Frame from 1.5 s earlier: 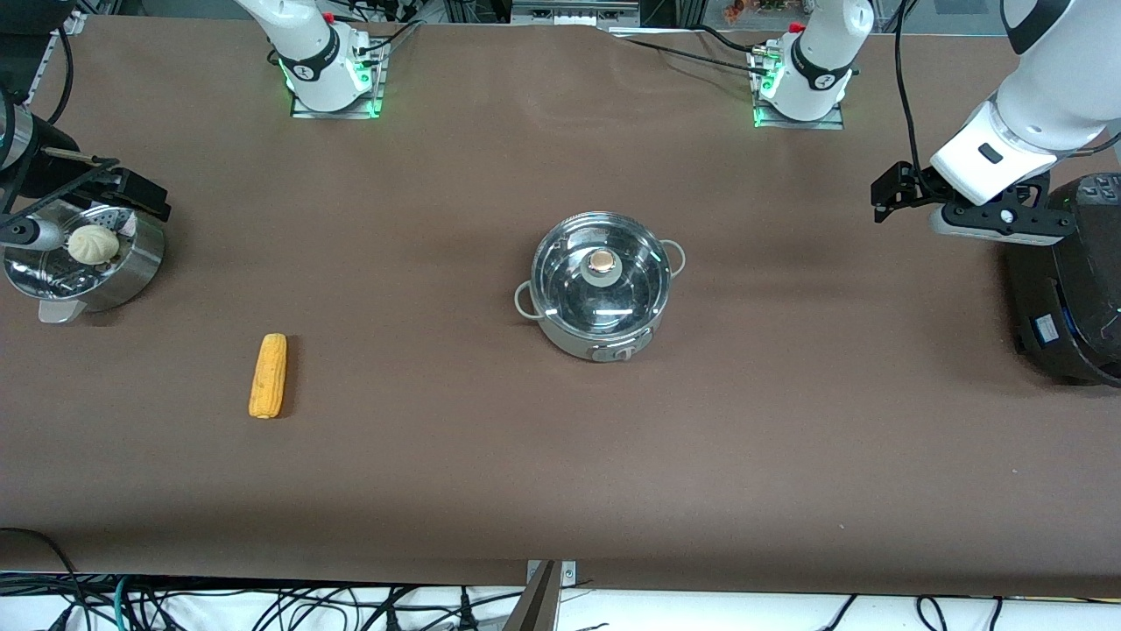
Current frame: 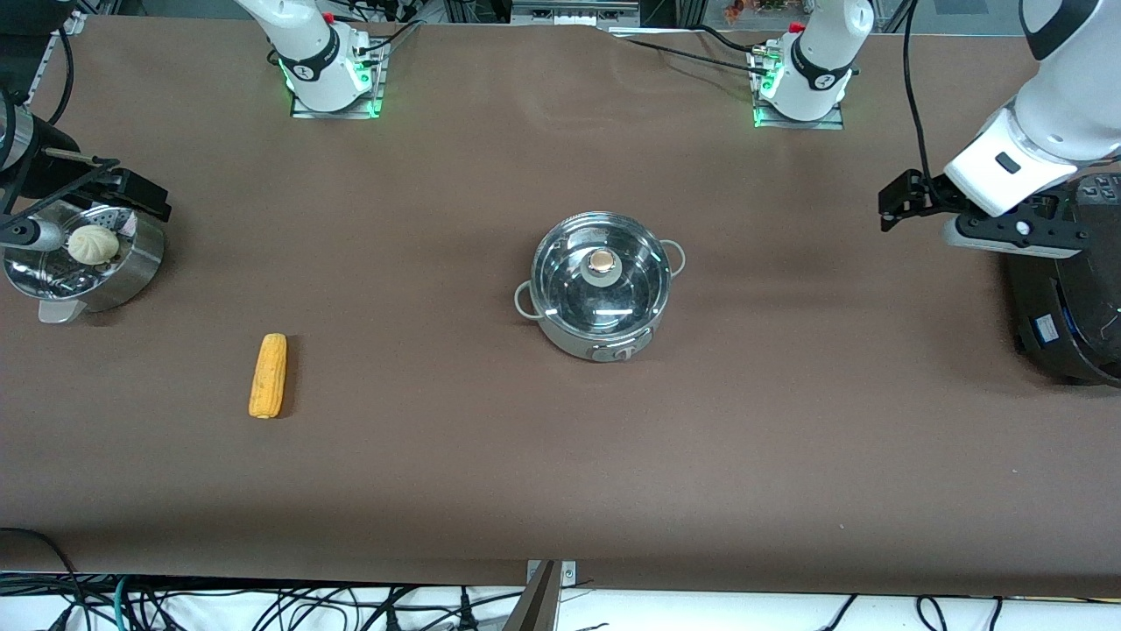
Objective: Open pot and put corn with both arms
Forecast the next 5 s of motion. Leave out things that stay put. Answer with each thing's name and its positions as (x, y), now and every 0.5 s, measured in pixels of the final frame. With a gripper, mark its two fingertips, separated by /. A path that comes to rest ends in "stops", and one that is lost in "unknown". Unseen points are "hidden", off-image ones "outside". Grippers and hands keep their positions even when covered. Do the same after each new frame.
yellow corn cob: (268, 375) (268, 375) (268, 375) (268, 375) (268, 375) (268, 375) (268, 374) (276, 360) (373, 332) (531, 283) (579, 278)
glass pot lid with knob: (601, 273) (601, 273) (601, 273) (601, 273) (601, 273) (606, 277) (792, 247) (862, 304) (813, 326) stops
robot's left gripper: (883, 224)/(953, 233) (694, 204)/(751, 229) (567, 262)/(621, 276) (576, 262)/(624, 278) (585, 261)/(614, 272) (597, 256)/(624, 265) (792, 229)/(827, 238) (873, 294)/(901, 302) (829, 306)/(865, 316) (909, 268)/(978, 284) (957, 243)/(1028, 255)
robot's right gripper: (92, 204)/(163, 215) (92, 205)/(164, 216) (136, 268)/(200, 276) (223, 382)/(272, 384) (229, 388)/(275, 390) (243, 387)/(288, 388) (259, 384)/(287, 384) (269, 369)/(292, 369) (376, 341)/(394, 343) (535, 289)/(554, 292) (582, 287)/(599, 291)

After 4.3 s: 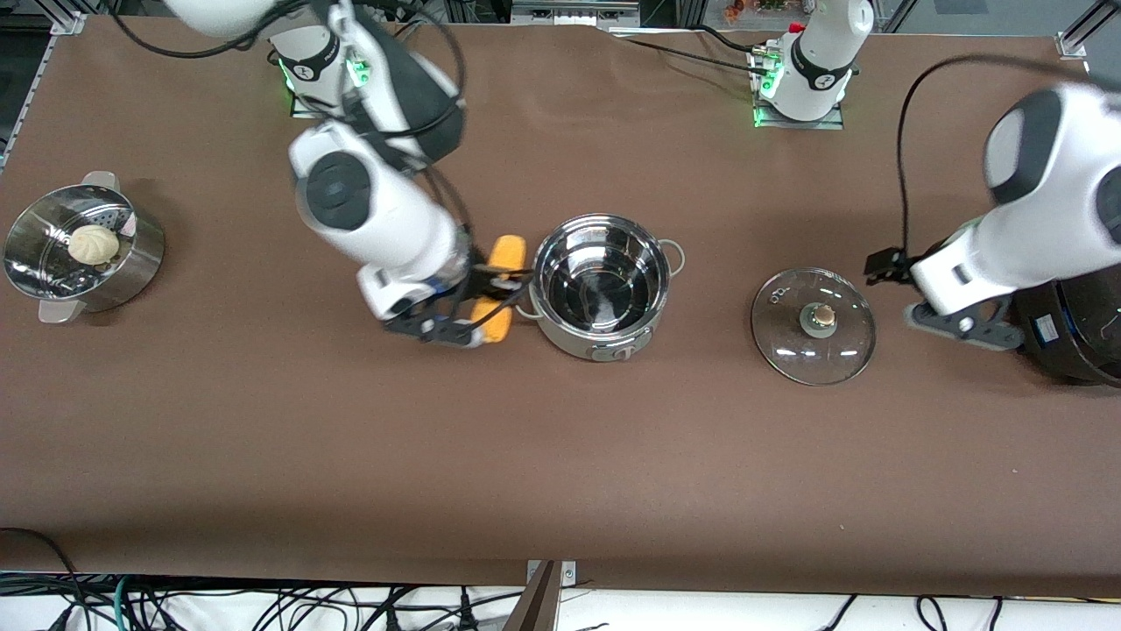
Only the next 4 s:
yellow corn cob: (499, 287) (577, 277) (583, 280) (589, 283) (587, 283) stops
robot's left gripper: (869, 283)/(927, 299) (961, 247)/(1036, 259) (971, 243)/(1042, 253) (956, 232)/(1029, 241) (945, 222)/(1018, 228) stops
robot's right gripper: (489, 300)/(508, 303) (567, 288)/(585, 291) (588, 286)/(605, 290) (561, 289)/(608, 299) (362, 325)/(423, 336) (146, 303)/(207, 325) (51, 275)/(116, 289) (49, 225)/(117, 237) (69, 231)/(137, 241)

